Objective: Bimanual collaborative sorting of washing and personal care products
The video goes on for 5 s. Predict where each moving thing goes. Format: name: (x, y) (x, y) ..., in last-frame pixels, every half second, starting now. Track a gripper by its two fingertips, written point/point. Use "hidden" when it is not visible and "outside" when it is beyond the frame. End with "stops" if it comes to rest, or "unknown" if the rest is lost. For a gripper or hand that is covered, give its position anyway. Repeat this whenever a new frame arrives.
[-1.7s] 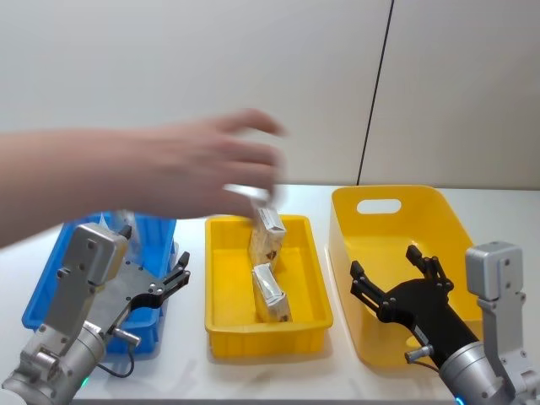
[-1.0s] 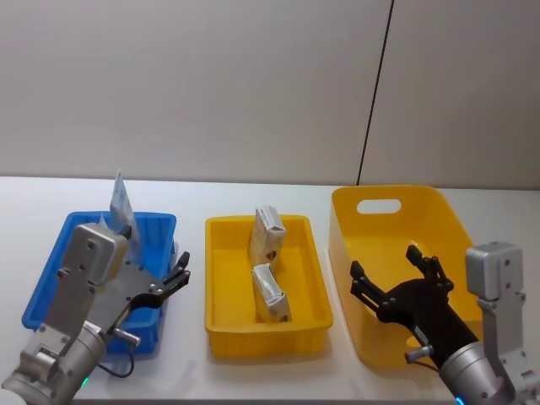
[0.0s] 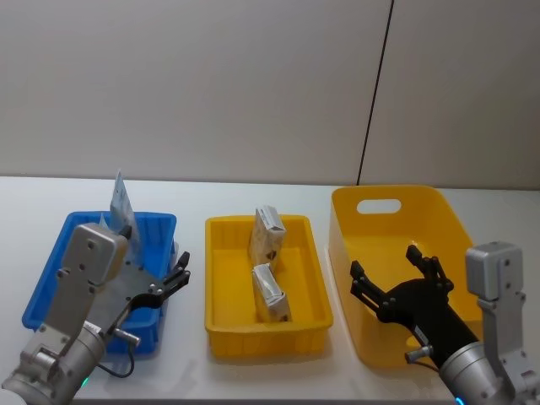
small white tissue pack: (271, 294) (271, 294) (271, 294) (271, 294) (271, 294) (271, 294) (270, 294) (265, 294) (273, 292) (287, 260) (304, 218)
robot's right gripper: (354, 264)/(408, 248) (348, 260)/(402, 244) (321, 253)/(371, 237) (281, 251)/(330, 235) (261, 256)/(310, 243) (248, 272)/(296, 260) (236, 286)/(282, 272) (235, 293)/(270, 281) (259, 289)/(275, 283) (275, 256)/(290, 251) (290, 205)/(305, 200)

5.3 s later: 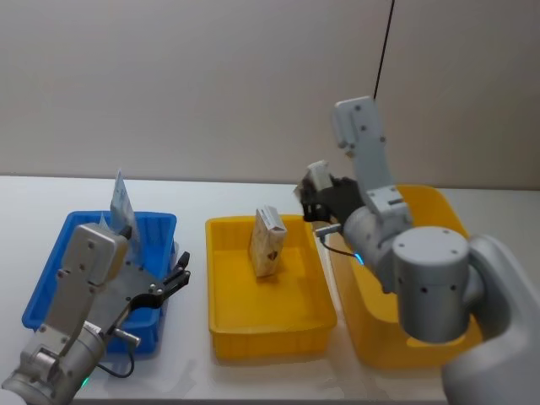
small white tissue pack: (318, 191) (381, 189) (417, 273) (419, 285) stops
robot's left gripper: (131, 230)/(185, 257) (131, 230)/(185, 257) (130, 230)/(185, 257) (115, 225)/(171, 248) (94, 222)/(151, 239) (84, 236)/(141, 247) (84, 250)/(139, 258) (96, 251)/(141, 256) (101, 252)/(137, 255) (100, 249)/(131, 253) (93, 246)/(118, 249)
robot's right gripper: (309, 180)/(325, 175) (374, 179)/(391, 176) (437, 226)/(470, 226) (443, 249)/(502, 251) (442, 253)/(502, 254) (442, 252)/(502, 254) (441, 250)/(502, 252) (441, 248)/(502, 250) (441, 247)/(502, 250) stops

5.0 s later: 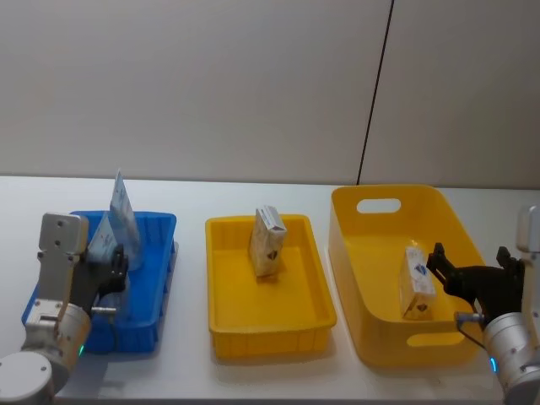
blue and white refill pouch: (107, 271) (105, 271) (108, 270) (114, 269) (127, 250) (141, 227) (155, 204) (192, 189) (230, 177) (246, 173) (237, 167)
robot's left gripper: (93, 246)/(118, 249) (92, 243)/(112, 246) (106, 223)/(111, 224) (114, 221)/(116, 222) (118, 218)/(120, 218) (125, 181)/(127, 181) (145, 146)/(146, 147) (189, 123)/(191, 124) (230, 113)/(232, 114) (248, 110)/(250, 111) (256, 109)/(258, 110)
robot's right gripper: (438, 245)/(499, 248) (436, 244)/(497, 247) (434, 243)/(495, 245) (434, 242)/(495, 245) (432, 241)/(492, 244) (423, 239)/(483, 241) (408, 237)/(466, 237) (367, 235)/(422, 229) (312, 230)/(365, 215) (256, 227)/(305, 202) (208, 215)/(252, 180)

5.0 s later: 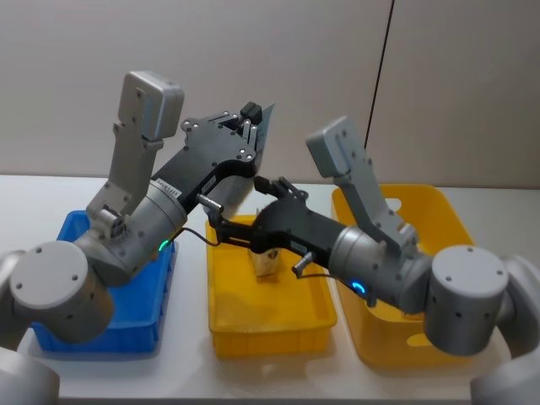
blue and white refill pouch: (237, 167) (234, 160) (238, 170) (247, 179) (256, 189) (265, 187) (279, 187) (324, 191) (369, 196) (402, 213) (414, 250)
robot's left gripper: (256, 109)/(258, 110) (260, 110)/(262, 111) (261, 110)/(263, 111) (262, 110)/(263, 111) (262, 110)/(263, 111) (259, 106)/(269, 112) (249, 98)/(284, 117) (238, 93)/(293, 124) stops
robot's right gripper: (208, 215)/(252, 180) (203, 202)/(246, 166) (218, 210)/(261, 177) (222, 201)/(265, 166) (231, 186)/(257, 166) (245, 179)/(255, 172) (257, 175)/(265, 169) (308, 167)/(316, 162) (368, 171)/(377, 167) (380, 185)/(411, 175) (376, 191)/(425, 176)

